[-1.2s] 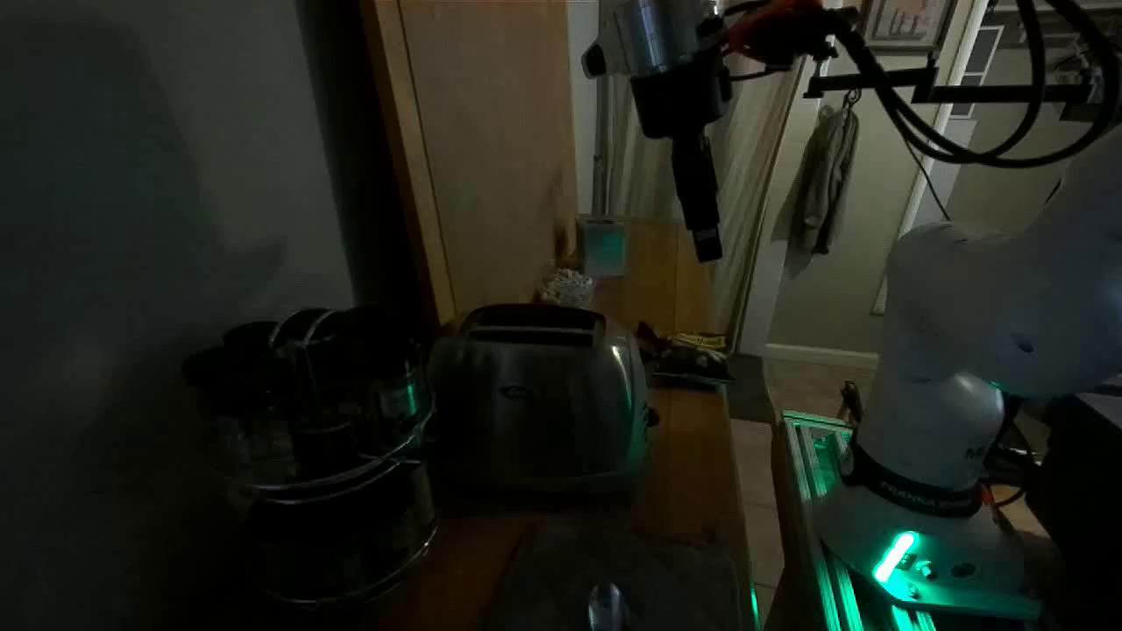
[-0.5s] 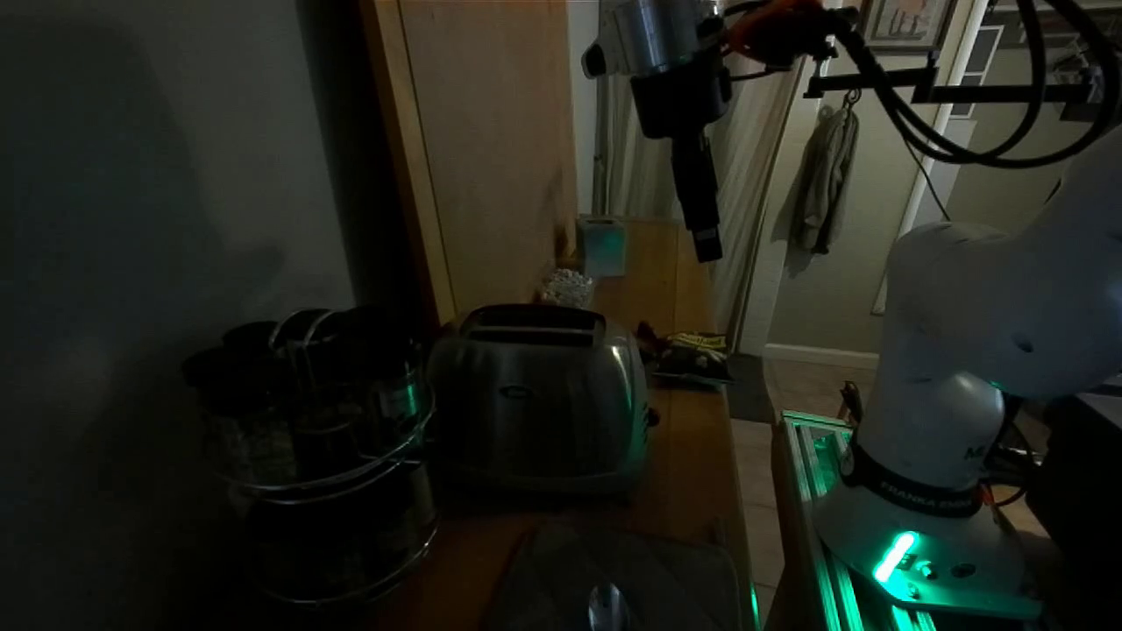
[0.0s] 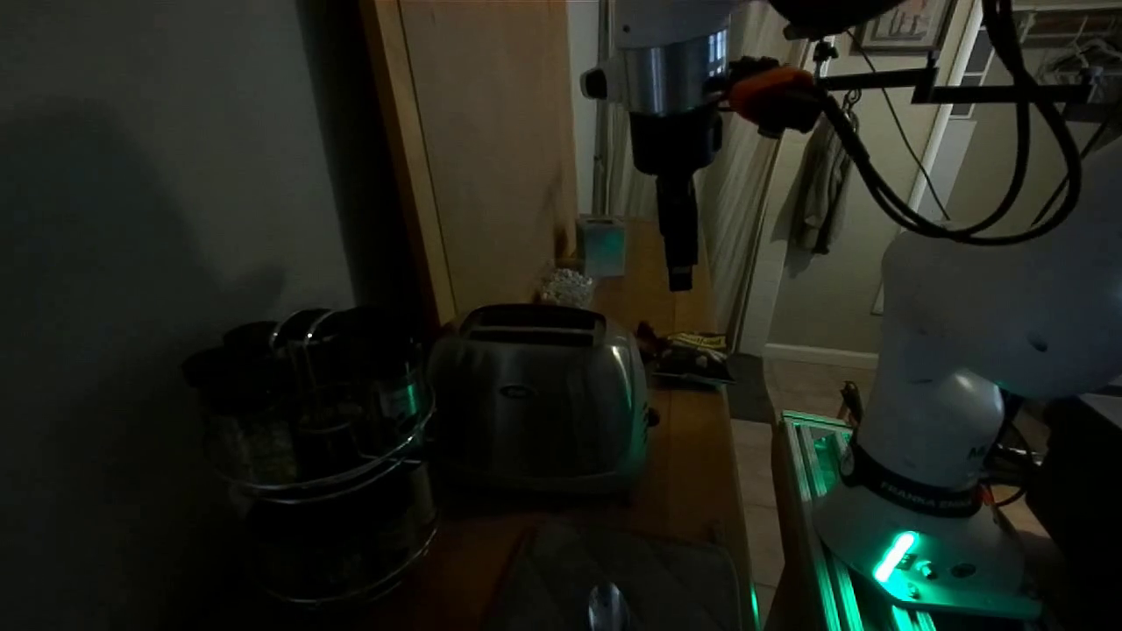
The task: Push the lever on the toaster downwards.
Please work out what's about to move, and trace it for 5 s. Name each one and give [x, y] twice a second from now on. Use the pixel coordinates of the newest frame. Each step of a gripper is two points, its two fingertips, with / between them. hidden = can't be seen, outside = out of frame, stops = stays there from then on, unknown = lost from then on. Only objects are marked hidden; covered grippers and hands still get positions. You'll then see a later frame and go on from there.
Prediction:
gripper: [675, 241]/[680, 285] [678, 256]/[681, 297] [658, 258]/[658, 294] [643, 284]/[641, 300] [652, 331]/[652, 335] [655, 344]/[655, 345] [647, 346]/[647, 347] [647, 353]/[647, 354] [647, 362]/[647, 362] stops

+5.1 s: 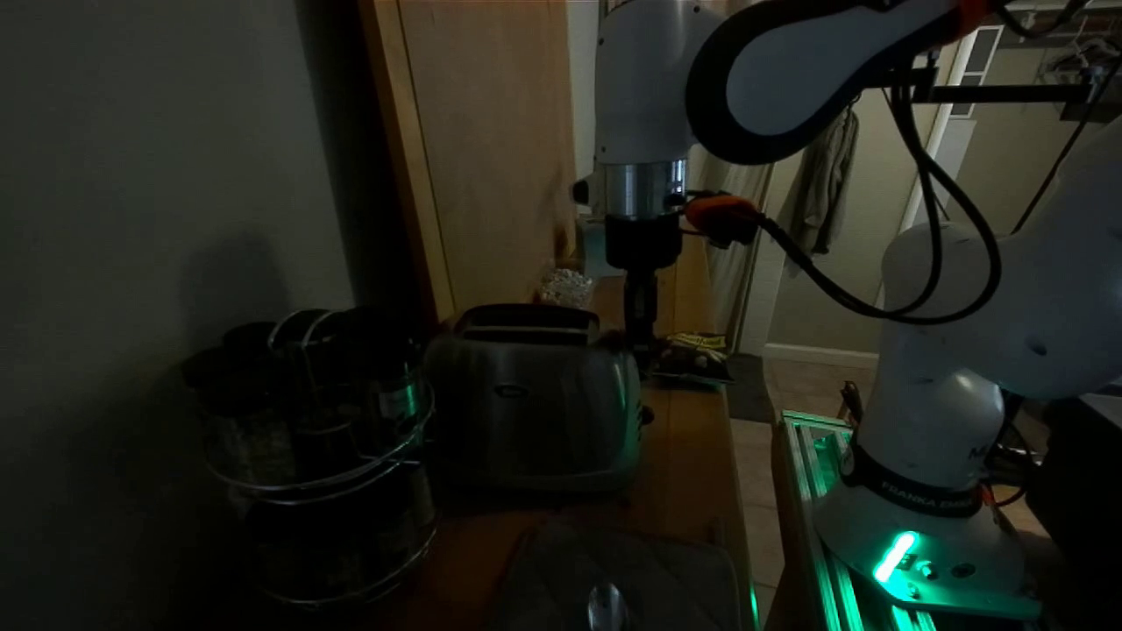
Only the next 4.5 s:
gripper: [641, 365]/[641, 365] [633, 365]/[633, 365] [631, 366]/[631, 367] [629, 372]/[629, 372] [628, 371]/[628, 371] [629, 370]/[629, 370] [633, 357]/[632, 358] [646, 328]/[646, 330] [651, 289]/[651, 311] [653, 252]/[653, 288]

